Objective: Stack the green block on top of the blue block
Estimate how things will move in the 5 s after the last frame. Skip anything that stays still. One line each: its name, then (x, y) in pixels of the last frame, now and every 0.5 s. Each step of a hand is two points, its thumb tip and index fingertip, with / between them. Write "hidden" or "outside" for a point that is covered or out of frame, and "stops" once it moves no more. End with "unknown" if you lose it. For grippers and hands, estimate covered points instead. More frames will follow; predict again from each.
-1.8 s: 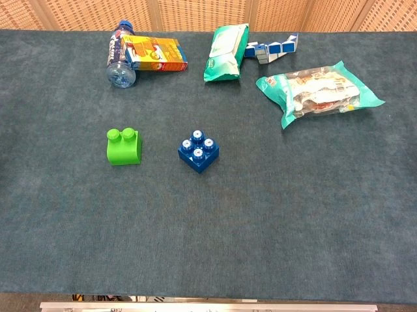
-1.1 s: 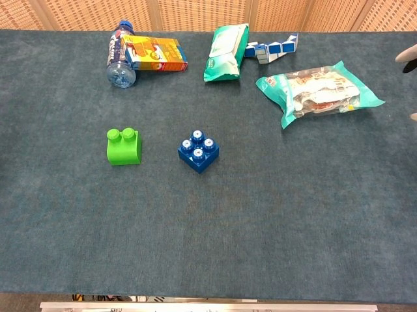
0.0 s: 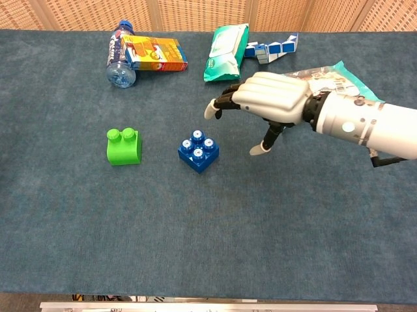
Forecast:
blue block: (198, 152) (198, 152) (198, 152) (190, 148) (175, 136) (167, 132) stops
right robot hand: (251, 153)/(207, 118) (232, 155)/(188, 124) (219, 159)/(176, 131) (205, 158)/(169, 133) (187, 147)/(159, 124) (176, 137)/(143, 113) (174, 141)/(133, 115) (176, 164)/(130, 140) (171, 183)/(123, 158) (162, 190)/(116, 165) (139, 190)/(94, 164)

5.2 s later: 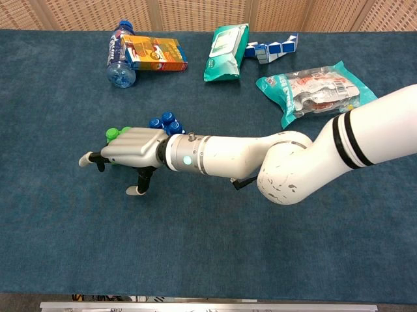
green block: (123, 146) (123, 146) (123, 146) (119, 146) (108, 145) (104, 144) stops
left robot hand: outside outside outside outside outside outside outside (5, 146)/(25, 75) (1, 144)/(16, 73) (0, 143)/(9, 72) (0, 144)/(10, 74)
right robot hand: (127, 191)/(81, 164) (142, 185)/(93, 158) (157, 184)/(111, 157) (155, 184)/(110, 157) (136, 184)/(93, 156) (144, 168)/(98, 137) (204, 118)/(154, 79) (249, 106)/(204, 65) (219, 128)/(173, 87) (195, 138)/(149, 97) (187, 140)/(142, 100)

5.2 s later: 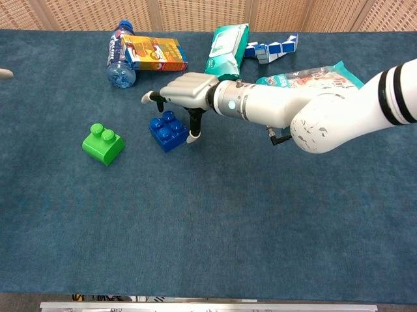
left robot hand: (0, 145)/(12, 75) (23, 156)/(57, 92) (58, 154)/(99, 102) (71, 148)/(113, 107) (64, 151)/(100, 117) (59, 151)/(93, 118) (76, 151)/(111, 115) (82, 156)/(113, 121) (88, 160)/(114, 126) (93, 161)/(116, 130) (96, 161)/(116, 132)
right robot hand: (188, 142)/(143, 102) (217, 93)/(167, 42) (285, 53)/(236, 0) (317, 49)/(279, 0) (335, 52)/(294, 0) (342, 54)/(297, 0) (350, 55)/(305, 0) (356, 56)/(312, 0) (358, 57)/(315, 0) (363, 56)/(320, 0) (367, 52)/(325, 0)

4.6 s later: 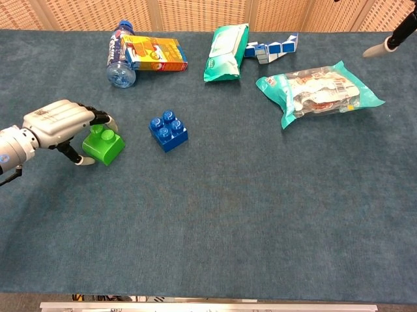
green block: (104, 144) (104, 146) (108, 138) (128, 127) (149, 116) (163, 120) (167, 119) (168, 117) (167, 116) stops
left robot hand: (93, 161)/(117, 131) (96, 161)/(115, 133) (100, 154)/(121, 125) (118, 141)/(143, 114) (137, 130)/(166, 105) (149, 132)/(180, 111) (154, 130)/(185, 111) (155, 128)/(187, 110) (154, 127)/(184, 108) (151, 127)/(181, 108) (151, 129)/(182, 111)
right robot hand: (364, 55)/(321, 0) (367, 51)/(326, 0) (370, 53)/(329, 0) (383, 48)/(342, 0) (398, 42)/(358, 0) (414, 38)/(375, 0) outside outside outside outside outside

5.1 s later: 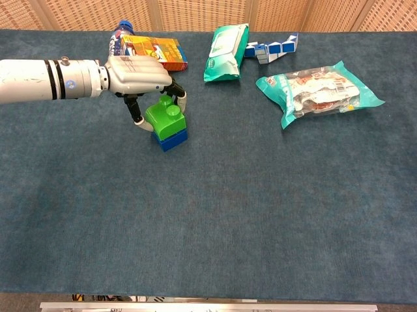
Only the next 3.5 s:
left robot hand: (152, 129)/(182, 112) (152, 131)/(182, 113) (152, 130)/(183, 110) (148, 123)/(190, 90) (115, 94)/(149, 43) outside outside outside

